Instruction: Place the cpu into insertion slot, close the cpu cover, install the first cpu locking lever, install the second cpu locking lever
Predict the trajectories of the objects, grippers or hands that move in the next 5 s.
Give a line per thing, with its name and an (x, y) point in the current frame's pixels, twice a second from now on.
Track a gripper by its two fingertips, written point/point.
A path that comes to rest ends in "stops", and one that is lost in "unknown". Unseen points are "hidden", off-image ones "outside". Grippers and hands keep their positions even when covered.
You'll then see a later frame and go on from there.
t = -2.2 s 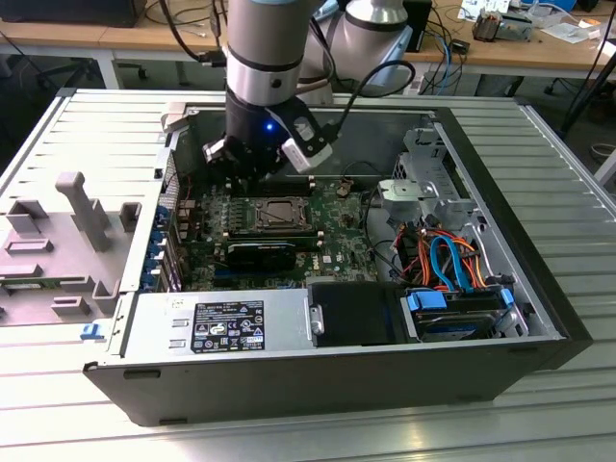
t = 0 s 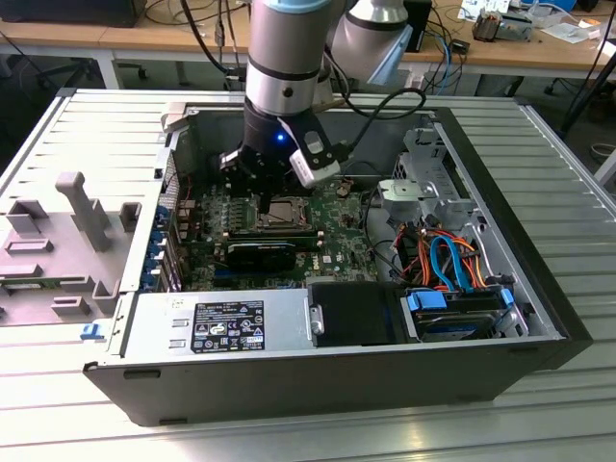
gripper: (264, 209)/(264, 209) (265, 209)/(264, 209) (265, 214)/(265, 214) (262, 222)/(262, 222) (260, 228)/(260, 228) (257, 232)/(256, 232) (255, 232)/(255, 232) (255, 232)/(255, 232) (255, 231)/(255, 231) stops

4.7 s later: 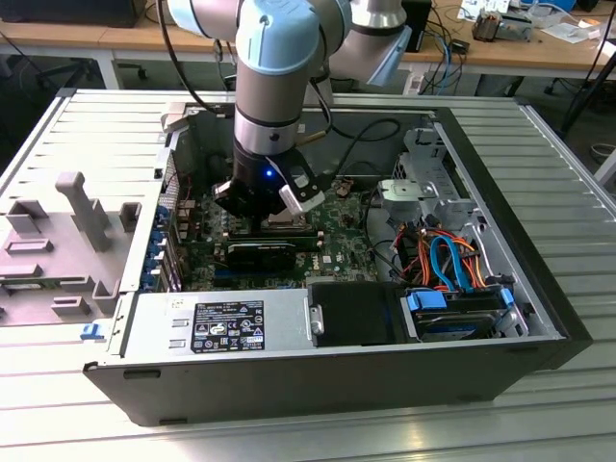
gripper: (255, 229)/(255, 229) (255, 226)/(255, 227) (255, 229)/(255, 229) (255, 229)/(255, 229) (255, 229)/(255, 229) (255, 230)/(255, 230) (256, 228)/(255, 228) (260, 222)/(260, 222) (267, 222)/(266, 222) (273, 222)/(273, 222) (281, 224)/(281, 224)

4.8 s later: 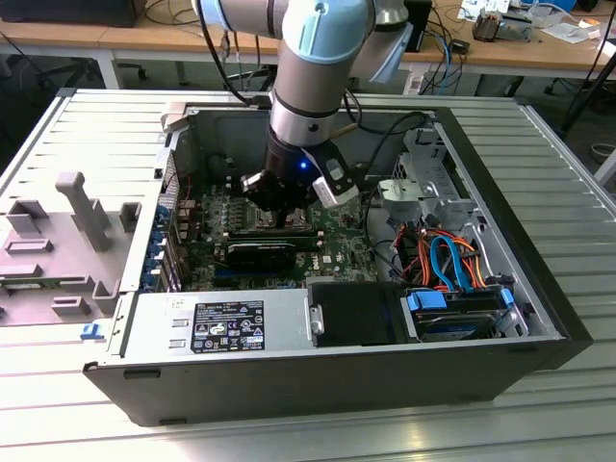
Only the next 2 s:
gripper: (278, 222)/(277, 222) (283, 222)/(283, 222) (284, 208)/(283, 208) stops

